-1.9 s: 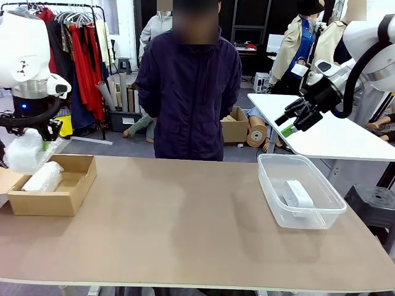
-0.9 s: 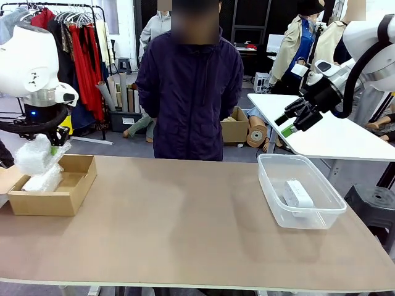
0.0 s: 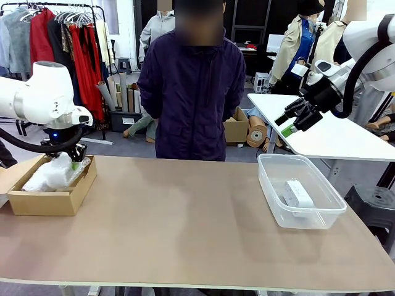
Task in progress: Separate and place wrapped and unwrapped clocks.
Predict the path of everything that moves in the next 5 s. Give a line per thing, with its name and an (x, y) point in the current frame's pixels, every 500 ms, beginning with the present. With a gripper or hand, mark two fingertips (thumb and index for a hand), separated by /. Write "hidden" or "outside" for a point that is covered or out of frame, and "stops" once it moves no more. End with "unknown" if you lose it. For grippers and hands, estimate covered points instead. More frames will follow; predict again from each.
bubble-wrapped clock: (62, 172) (65, 176) (67, 178) (70, 179) stops
robot's left gripper: (74, 169)/(61, 167) (77, 174)/(64, 171) (80, 174)/(62, 171) (83, 170)/(58, 166) (81, 167)/(57, 162) (81, 168)/(57, 163) (84, 172)/(62, 167) (77, 166)/(68, 159) (65, 149)/(69, 134) (52, 150)/(65, 133) (51, 139)/(65, 122)

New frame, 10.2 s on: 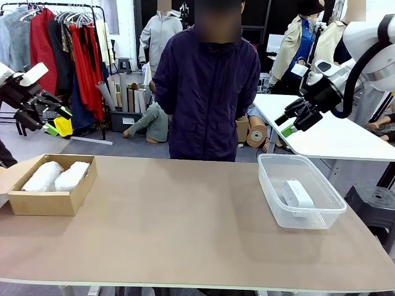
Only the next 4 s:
hand on the left: outside outside outside (168, 158)/(165, 163) (165, 162)/(160, 167) (162, 162)/(156, 168) (160, 162)/(154, 168) (157, 161)/(149, 167) (156, 160)/(146, 165)
hand on the right: outside outside outside (244, 166)/(246, 171) (245, 168)/(248, 174) (246, 168)/(250, 174) (248, 168)/(252, 174) stops

